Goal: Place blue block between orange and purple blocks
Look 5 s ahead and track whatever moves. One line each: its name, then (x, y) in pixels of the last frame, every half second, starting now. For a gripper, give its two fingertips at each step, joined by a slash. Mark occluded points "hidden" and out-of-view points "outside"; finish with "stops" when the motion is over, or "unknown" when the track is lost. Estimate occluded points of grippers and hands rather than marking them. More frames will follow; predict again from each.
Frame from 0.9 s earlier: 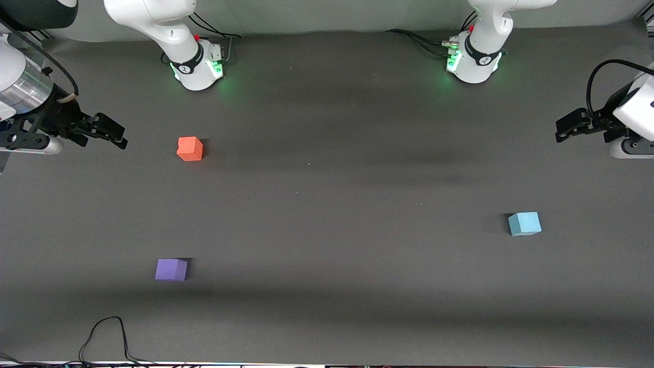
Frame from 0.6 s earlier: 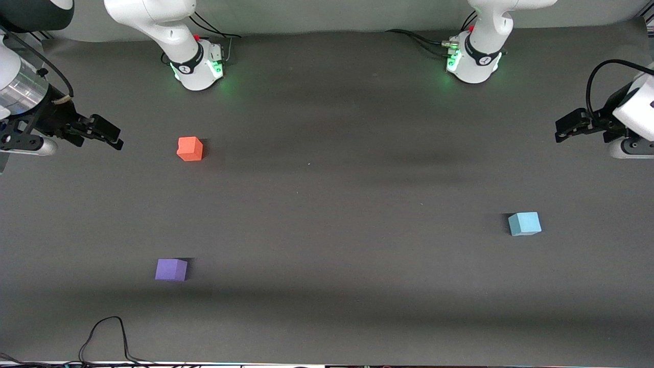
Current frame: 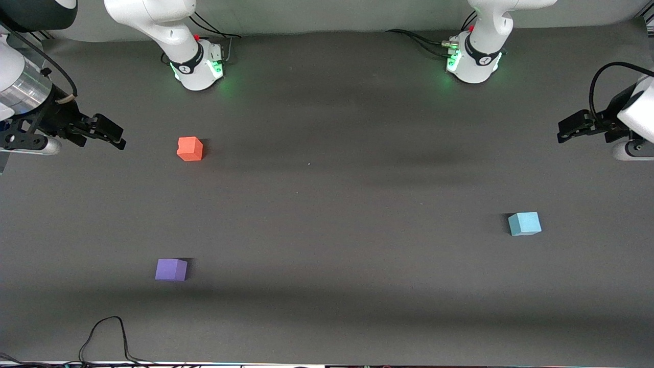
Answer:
light blue block: (524, 224) (524, 224) (524, 224) (524, 224) (524, 224) (525, 224) (546, 219) (501, 206) (381, 177) (310, 167) (305, 170)
robot's left gripper: (561, 139)/(606, 138) (591, 140)/(635, 138) (560, 180)/(598, 178) (526, 216)/(557, 215) (512, 227)/(540, 226) (516, 226)/(535, 225) (543, 226)/(563, 225) (492, 212)/(515, 211) (354, 180)/(374, 177) (295, 169)/(312, 168) (294, 172)/(313, 171)
robot's right gripper: (85, 143)/(121, 146) (86, 144)/(122, 147) (86, 145)/(122, 149) (89, 149)/(124, 152) (91, 150)/(126, 153) (91, 148)/(126, 152) (91, 147)/(126, 150) (84, 146)/(119, 150) (84, 145)/(119, 149) (89, 146)/(123, 149) (97, 152)/(131, 156)

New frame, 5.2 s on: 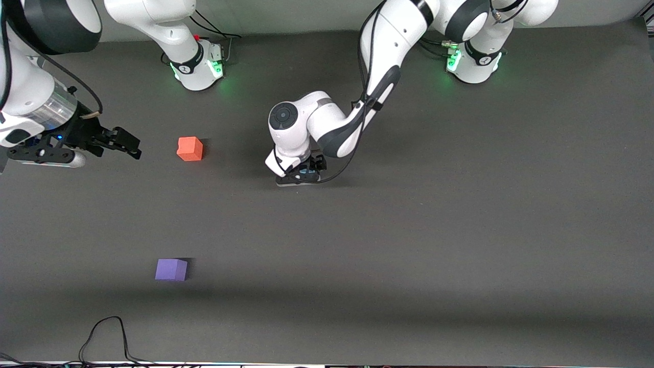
light blue block: (305, 171) (305, 171) (305, 171) (305, 171) (305, 172) (300, 175) (278, 180) (198, 191) (185, 202) stops
robot's left gripper: (291, 174)/(316, 172) (330, 194)/(362, 190) (456, 203)/(492, 200) (543, 179)/(584, 177) (562, 157)/(606, 154) (558, 151)/(602, 149) stops
robot's right gripper: (102, 153)/(136, 156) (150, 155)/(186, 154) (249, 159)/(281, 160) (282, 171)/(309, 174) (291, 168)/(317, 170) (293, 169)/(309, 171) (271, 177)/(288, 179) (181, 185)/(199, 187) (176, 198)/(192, 200) (171, 202)/(187, 203) (159, 202)/(186, 204)

